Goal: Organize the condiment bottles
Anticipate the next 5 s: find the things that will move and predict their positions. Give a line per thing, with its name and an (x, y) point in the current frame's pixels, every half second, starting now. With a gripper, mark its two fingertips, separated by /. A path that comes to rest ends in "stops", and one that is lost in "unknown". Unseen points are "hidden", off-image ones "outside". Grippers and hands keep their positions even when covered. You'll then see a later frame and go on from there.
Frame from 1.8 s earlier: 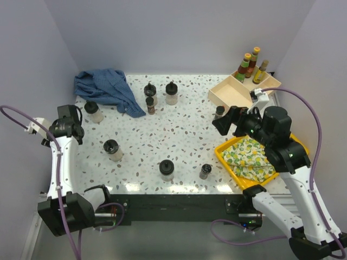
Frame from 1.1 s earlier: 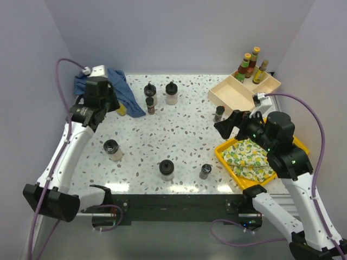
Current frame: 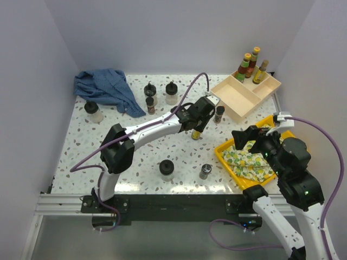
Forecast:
small yellow-label bottle: (197, 129) (198, 128) (198, 128) (198, 128) (198, 128) (198, 128) (198, 128) (197, 101) (234, 77) (251, 73) hidden
robot's left gripper: (198, 123)/(202, 126) (190, 117)/(206, 126) (145, 103)/(164, 109) (121, 126)/(142, 131) stops
robot's right gripper: (233, 130)/(253, 129) (229, 130)/(249, 130) (214, 128)/(229, 128) (202, 119)/(217, 119) (193, 120)/(206, 118) (195, 120)/(203, 118) (197, 123)/(201, 122) (197, 94)/(202, 93) (235, 66)/(240, 67) (253, 65)/(258, 66) (254, 57)/(258, 59)

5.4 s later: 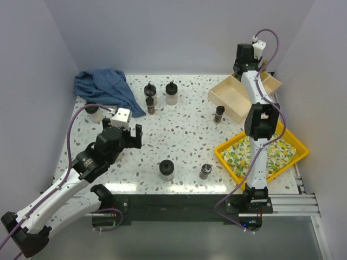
robot's right gripper: (250, 67)/(254, 69) (252, 68)/(255, 71) (254, 71)/(257, 74) (258, 73)/(261, 76) (257, 72)/(262, 76) (256, 71)/(262, 76) (249, 77)/(260, 85) (241, 76)/(254, 85) (211, 103)/(229, 106) (213, 147)/(230, 146) (208, 157)/(224, 156)

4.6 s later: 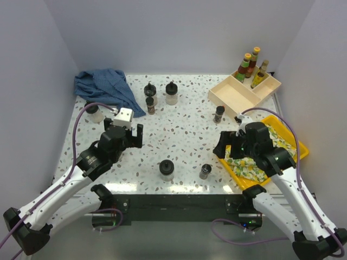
shiny-lidded spice jar: (205, 172) (205, 172) (205, 172) (204, 163) (203, 144) (212, 112) (235, 90) (255, 84) hidden hidden hidden
robot's right gripper: (214, 150)/(230, 150) (202, 164)/(218, 161) (199, 168)/(212, 164) (202, 167)/(210, 165) (199, 156)/(208, 154) (210, 105)/(219, 105) (231, 82)/(239, 84) (255, 77)/(261, 81) (259, 74)/(265, 78) (264, 75)/(268, 81) (264, 82)/(268, 88)

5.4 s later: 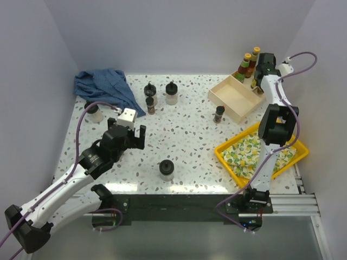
shiny-lidded spice jar: (262, 87) hidden hidden hidden (213, 106) (201, 126) (199, 133) (196, 130) (194, 123) (197, 118) (205, 91)
robot's left gripper: (124, 129)/(144, 133) (125, 129)/(145, 134) (125, 129)/(145, 134) (128, 128)/(147, 134) (147, 111)/(163, 124) (181, 107)/(189, 127) (192, 114)/(196, 135) (193, 117)/(197, 137) (198, 123)/(199, 128) (200, 119)/(202, 126) (191, 116)/(199, 132)
robot's right gripper: (264, 82)/(268, 88) (263, 83)/(266, 89) (260, 84)/(265, 89) (242, 83)/(249, 88) (217, 101)/(225, 102) (199, 119)/(204, 118) (197, 117)/(201, 116) (196, 115)/(200, 114) (196, 113)/(200, 112) (196, 116)/(200, 113) (200, 93)/(205, 93)

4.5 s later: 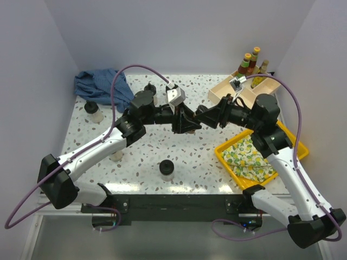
shiny-lidded spice jar: (196, 119) (205, 92) (230, 76) hidden hidden hidden hidden hidden hidden hidden (271, 82)
robot's left gripper: (200, 119)/(202, 126) (193, 116)/(200, 132) (162, 119)/(176, 133) (157, 121)/(172, 135) (159, 122)/(173, 137) (159, 122)/(173, 137) (159, 123)/(173, 137) (159, 122)/(173, 137) (159, 122)/(172, 137) (157, 121)/(171, 136) (152, 119)/(168, 131)
robot's right gripper: (196, 116)/(200, 113) (199, 99)/(204, 98) (237, 68)/(245, 71) (256, 72)/(263, 75) (262, 72)/(268, 76) (270, 75)/(275, 79) (273, 74)/(278, 78) (272, 73)/(278, 79) (273, 72)/(281, 79) (273, 68)/(281, 77) (242, 79)/(253, 85)

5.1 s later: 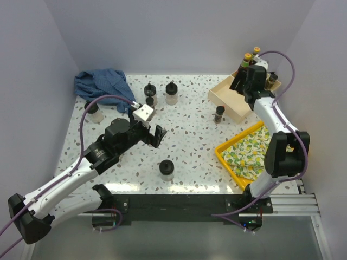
black-capped spice jar: (219, 114) (219, 114) (220, 114) (229, 105) (249, 81) (254, 80) hidden hidden hidden hidden hidden
robot's left gripper: (149, 118)/(166, 130) (144, 118)/(162, 129) (146, 119)/(164, 130) (147, 120)/(165, 131) (148, 121)/(165, 133) (150, 122)/(167, 135) (152, 124)/(168, 137) stops
robot's right gripper: (233, 84)/(244, 89) (215, 106)/(227, 106) (217, 110)/(224, 109) (226, 92)/(234, 93) (253, 76)/(260, 80) (266, 75)/(270, 82) (269, 75)/(272, 82) (269, 80)/(271, 86) (268, 84)/(271, 90) (269, 80)/(272, 87) (270, 73)/(273, 81)

